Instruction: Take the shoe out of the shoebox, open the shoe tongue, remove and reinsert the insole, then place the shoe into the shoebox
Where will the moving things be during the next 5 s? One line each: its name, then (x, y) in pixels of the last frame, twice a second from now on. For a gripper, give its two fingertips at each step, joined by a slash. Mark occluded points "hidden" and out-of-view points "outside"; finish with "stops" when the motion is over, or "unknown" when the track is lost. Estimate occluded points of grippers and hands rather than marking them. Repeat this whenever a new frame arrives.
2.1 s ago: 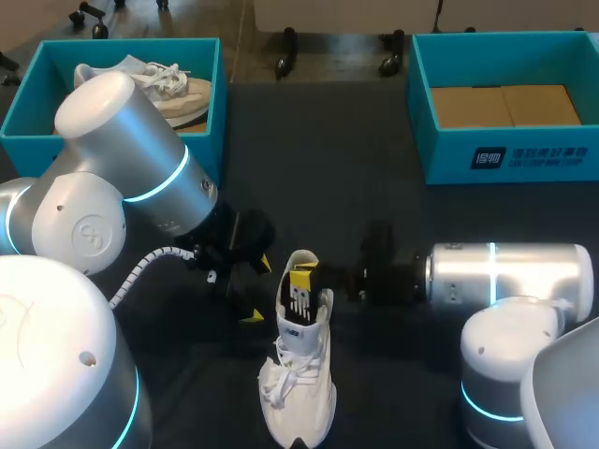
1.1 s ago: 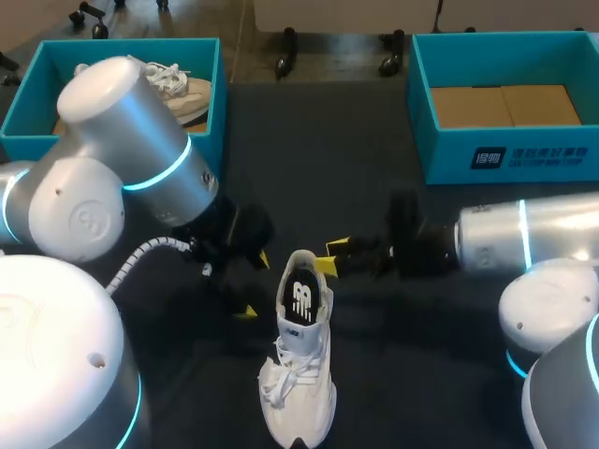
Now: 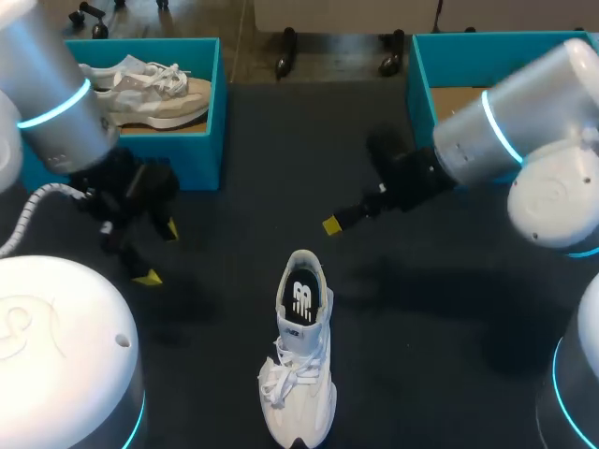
robot's left gripper: (170, 241)/(156, 280) (129, 217)/(114, 256) (100, 204)/(80, 242) (81, 177)/(49, 215) (86, 173)/(53, 209) stops
robot's right gripper: (327, 229)/(346, 219) (319, 216)/(352, 203) (304, 215)/(347, 202) (298, 235)/(313, 231) (297, 244)/(297, 244) (307, 268)/(307, 268) (293, 279)/(293, 279) (288, 287)/(288, 287) (296, 286)/(296, 286) (299, 292)/(299, 292) (298, 297)/(298, 297)

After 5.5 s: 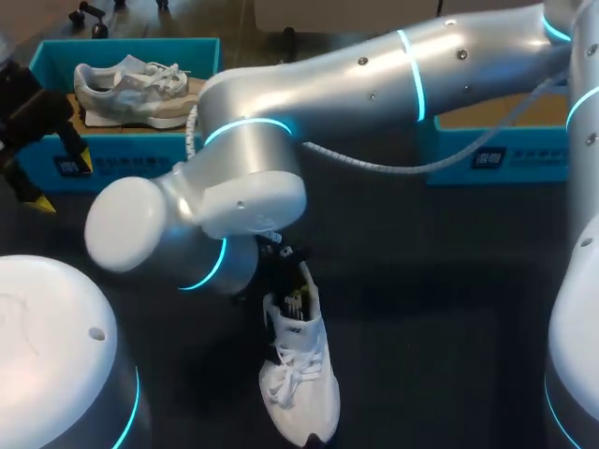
robot's right gripper: (304, 287)/(304, 287) (311, 295)/(311, 295) (300, 293)/(300, 293) (296, 294)/(296, 294) (296, 301)/(296, 301) (302, 300)/(302, 300) (296, 312)/(296, 312) (296, 298)/(296, 298) (295, 310)/(304, 309) (283, 320)/(318, 315) (268, 322)/(322, 313)

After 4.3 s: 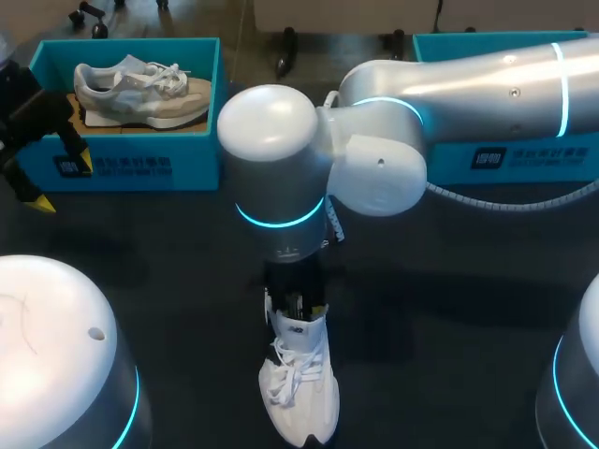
robot's right gripper: (291, 315)/(310, 312) (272, 321)/(325, 314) (267, 326)/(321, 315) (269, 330)/(323, 317) (270, 349)/(325, 334) (275, 364)/(332, 344) (273, 389)/(329, 365) (288, 370)/(306, 361) (287, 338)/(304, 332) (292, 330)/(309, 325) (278, 329)/(295, 323)

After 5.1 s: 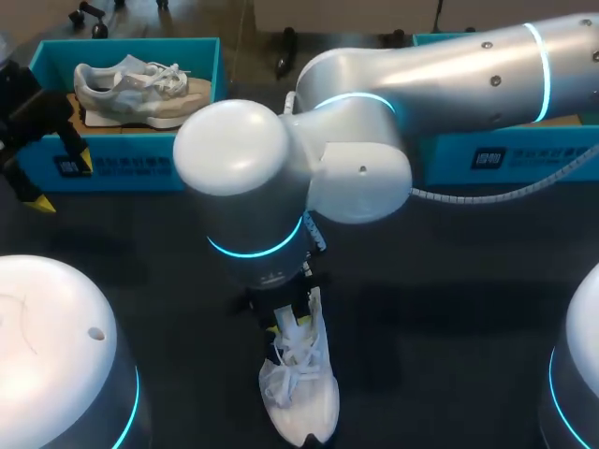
robot's right gripper: (279, 328)/(295, 323) (283, 321)/(297, 317) (275, 317)/(291, 311) (274, 301)/(294, 295) (278, 295)/(322, 259) (290, 288)/(312, 241) (298, 286)/(296, 238) (286, 277)/(284, 231) (291, 279)/(286, 235) (292, 283)/(290, 243) (297, 283)/(295, 253)

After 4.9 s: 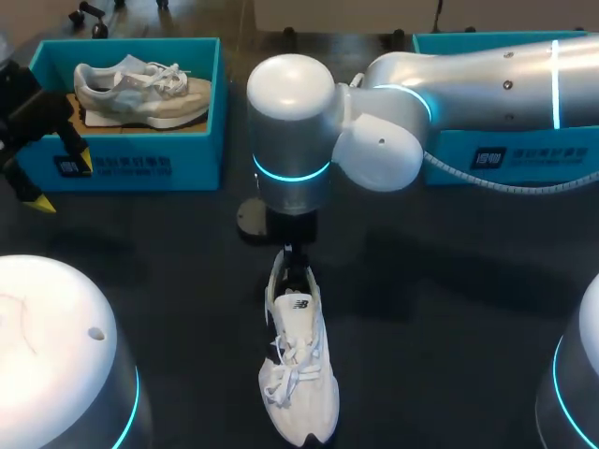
white sneaker with black toe tip: (299, 353) (299, 352) (300, 340) (316, 279) (336, 240) (359, 200) (387, 160) (416, 120) (454, 80) (491, 40) (523, 22)
robot's right gripper: (297, 283)/(295, 252) (293, 278)/(292, 263) (295, 261)/(295, 255) (317, 199)/(318, 192) (317, 188)/(317, 181) (373, 96)/(373, 89) (402, 62)/(402, 55) (422, 40)/(422, 32) outside outside outside

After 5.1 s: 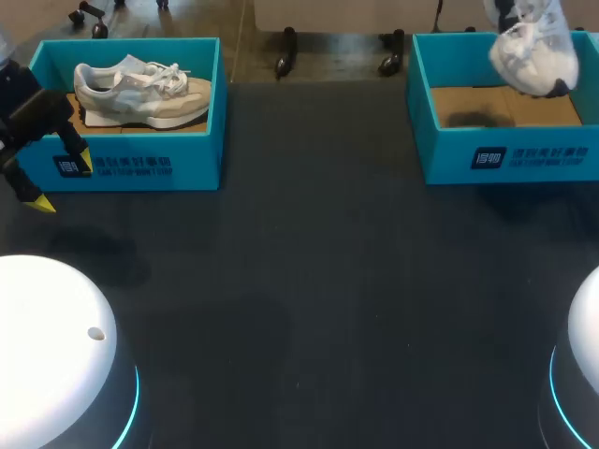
white sneaker with black toe tip: (530, 19) (534, 24) (512, 16) (509, 6) (517, 10) (526, 23) (536, 37) (536, 50) (530, 64) (526, 78) (522, 90)

